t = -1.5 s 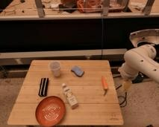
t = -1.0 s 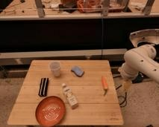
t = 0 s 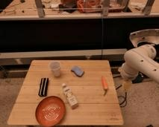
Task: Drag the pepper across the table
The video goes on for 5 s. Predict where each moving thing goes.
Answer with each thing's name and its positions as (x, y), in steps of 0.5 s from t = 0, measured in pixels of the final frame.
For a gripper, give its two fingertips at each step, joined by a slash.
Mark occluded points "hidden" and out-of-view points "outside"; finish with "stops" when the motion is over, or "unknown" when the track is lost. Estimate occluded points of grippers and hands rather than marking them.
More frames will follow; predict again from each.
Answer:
robot's right gripper: (122, 92)/(117, 74) (118, 92)/(112, 74) (117, 91)/(109, 74) (116, 92)/(106, 75) (115, 92)/(104, 76) (115, 93)/(102, 78) (115, 92)/(101, 79) (114, 92)/(99, 80) (113, 92)/(98, 81) (112, 92)/(97, 83) (111, 93)/(96, 84)

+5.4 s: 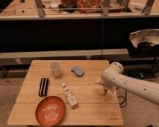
robot's right gripper: (111, 93)/(95, 85) (110, 93)/(95, 86) (110, 93)/(95, 86) (110, 92)/(95, 87) (110, 92)/(95, 87) (110, 93)/(94, 88) (110, 93)/(94, 88) (109, 93)/(94, 89) (107, 93)/(94, 90) (104, 94)/(94, 92) (101, 93)/(99, 93)

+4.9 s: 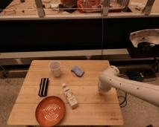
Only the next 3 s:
robot's right gripper: (101, 94)/(99, 93) (96, 93)/(95, 93) (94, 93)/(93, 93) (89, 95)/(88, 95) (85, 96)/(84, 96) (82, 97)/(81, 97) (79, 97)/(78, 97)

